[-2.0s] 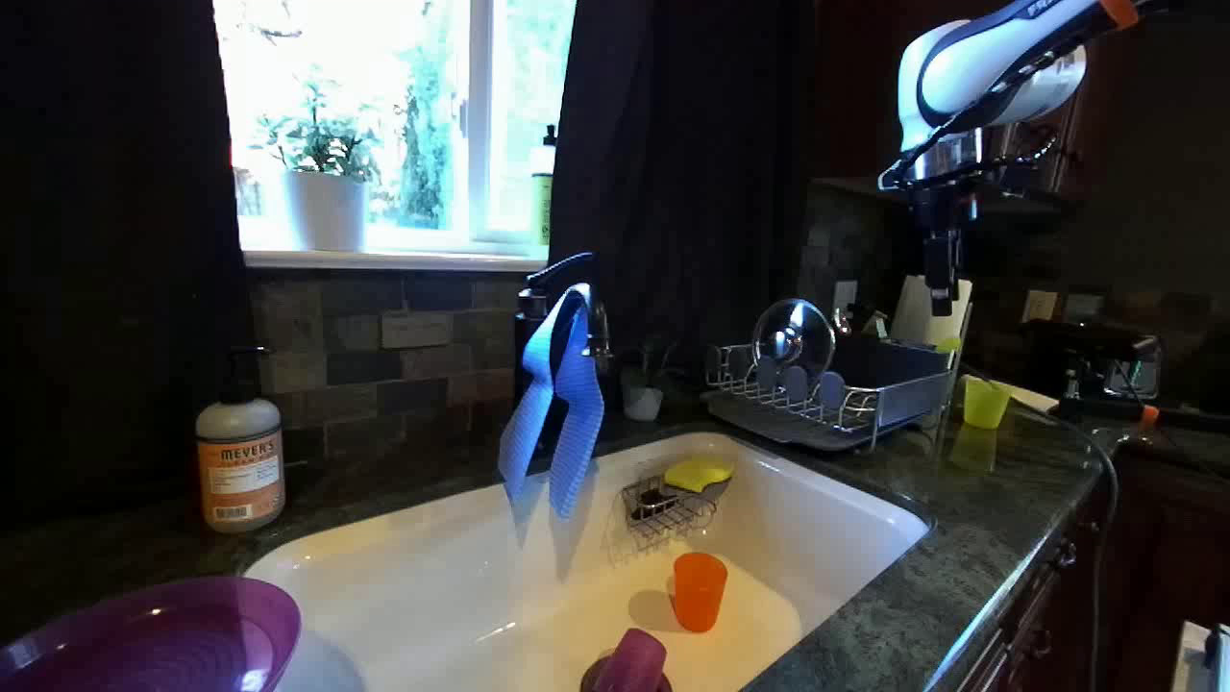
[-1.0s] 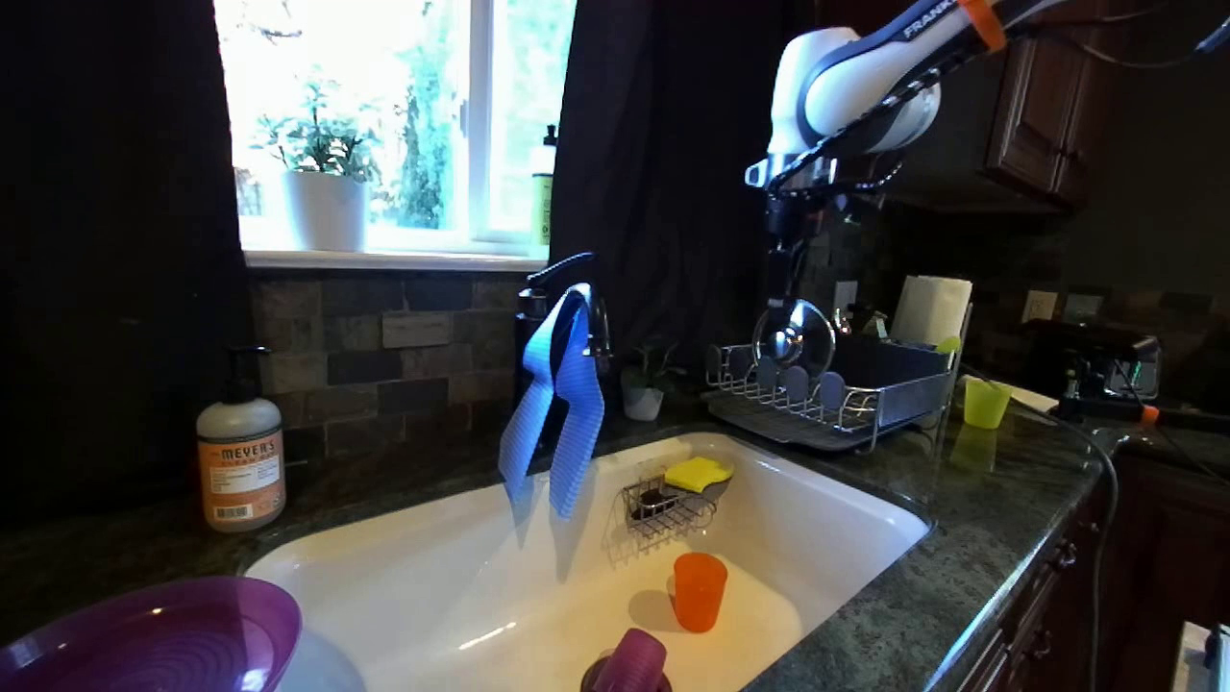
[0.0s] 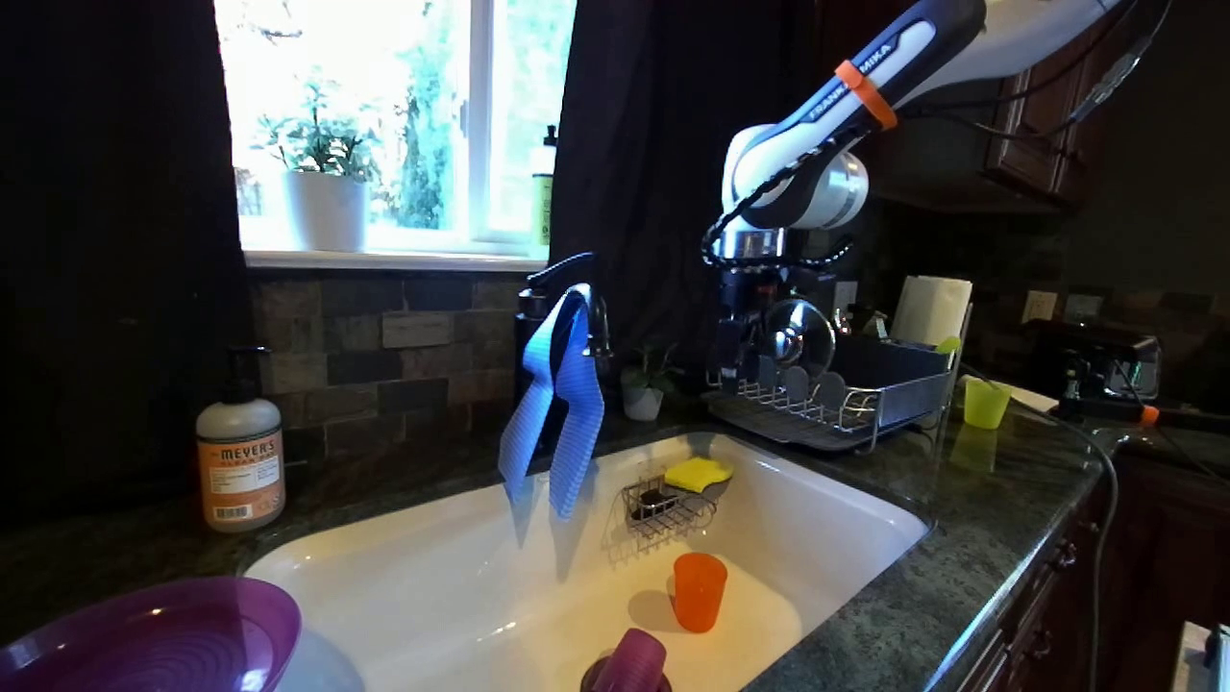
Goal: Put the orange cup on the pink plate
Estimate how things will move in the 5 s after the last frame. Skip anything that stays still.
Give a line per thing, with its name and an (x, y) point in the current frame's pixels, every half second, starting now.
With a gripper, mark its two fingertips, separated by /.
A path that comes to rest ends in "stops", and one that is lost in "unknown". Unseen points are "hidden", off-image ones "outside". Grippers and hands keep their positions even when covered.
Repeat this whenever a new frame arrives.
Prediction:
gripper: (750, 379)/(732, 393) (699, 425)/(668, 443) (699, 430)/(663, 445) (702, 458)/(664, 474) (739, 502)/(697, 518) (753, 514)/(713, 530) (730, 529)/(692, 546) (730, 552)/(693, 566) (730, 564)/(705, 574) (718, 572)/(715, 573) (703, 558)/(701, 559)

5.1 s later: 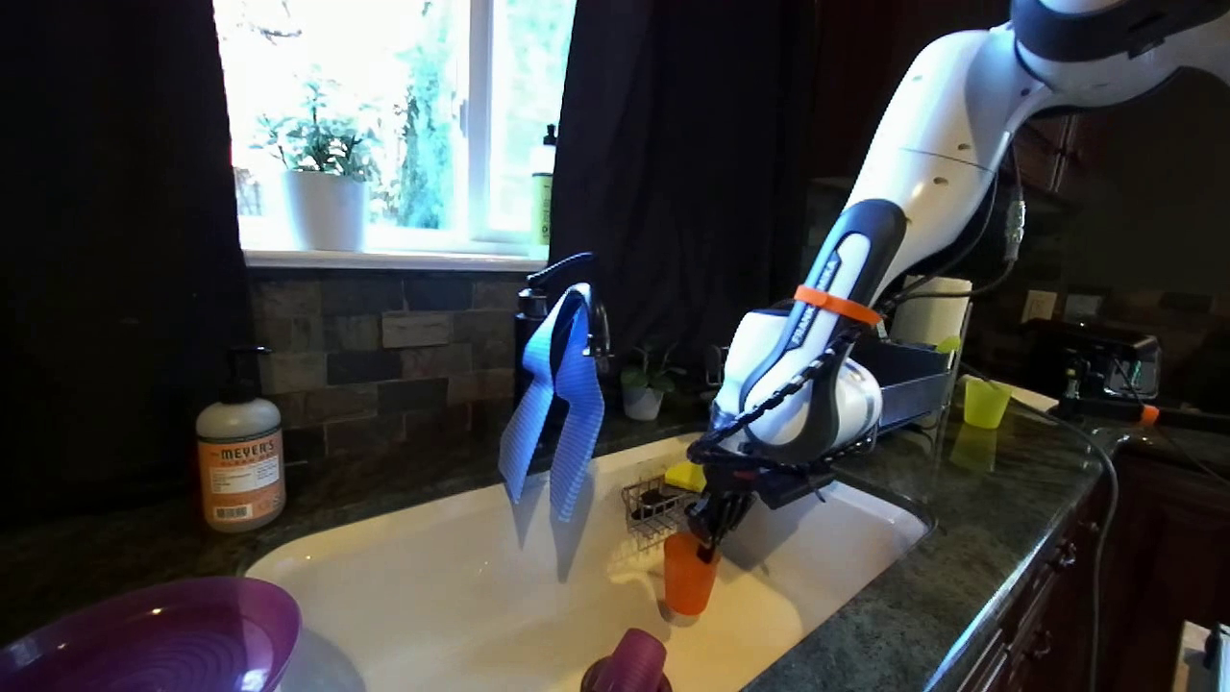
orange cup: (690, 573) (751, 528) (728, 439) (698, 347) (687, 275) (681, 208) (643, 201) (609, 209) (586, 191) (492, 145) (318, 184)
gripper: (707, 557)/(705, 558) (770, 520)/(768, 521) (773, 414)/(771, 414) (717, 330)/(715, 331) (701, 252)/(699, 254) (707, 181)/(704, 183) (659, 184)/(657, 186) (611, 188)/(611, 191) (609, 179)/(608, 182) (502, 103)/(501, 106) (333, 160)/(331, 162)

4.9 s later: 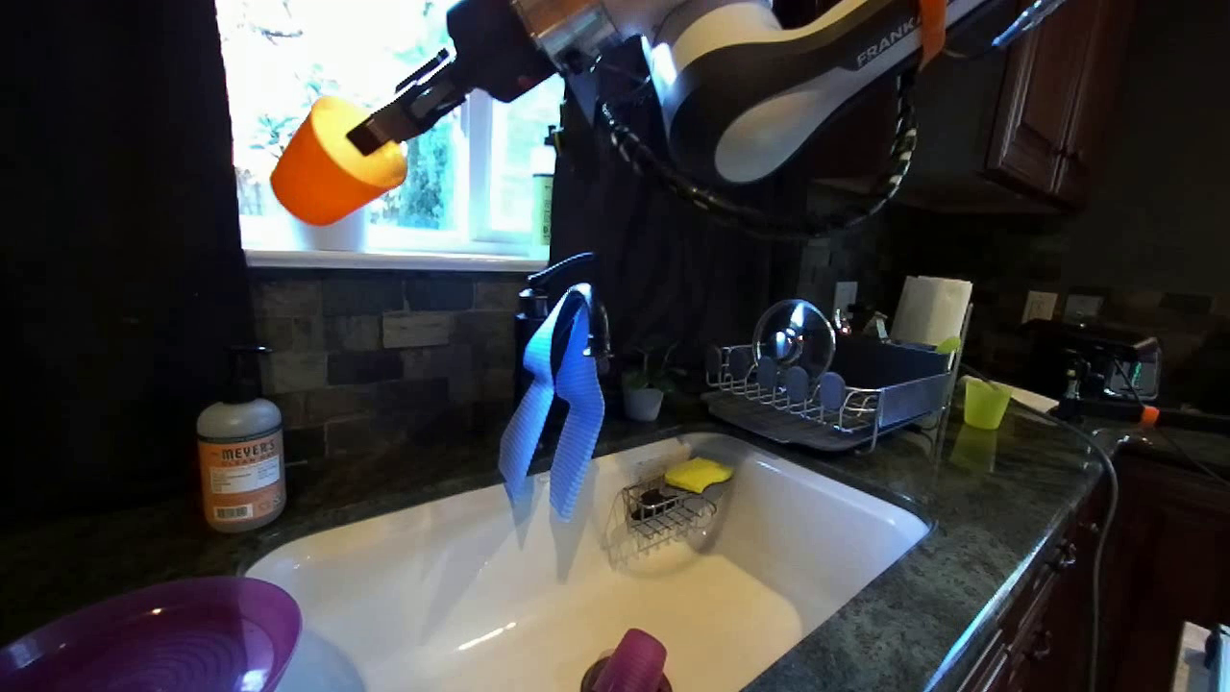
orange cup: (334, 163) (206, 322) (210, 309) (95, 310) (25, 376) (49, 496) (104, 584) (95, 558) (53, 579) (22, 599) (35, 615)
gripper: (356, 142)/(354, 144) (235, 298)/(232, 301) (255, 286)/(252, 288) (156, 297)/(151, 298) (89, 358)/(81, 359) (122, 474)/(115, 475) (194, 542)/(187, 545) (171, 504)/(165, 506) (95, 527)/(88, 530) (100, 556)/(92, 559) (122, 574)/(115, 577)

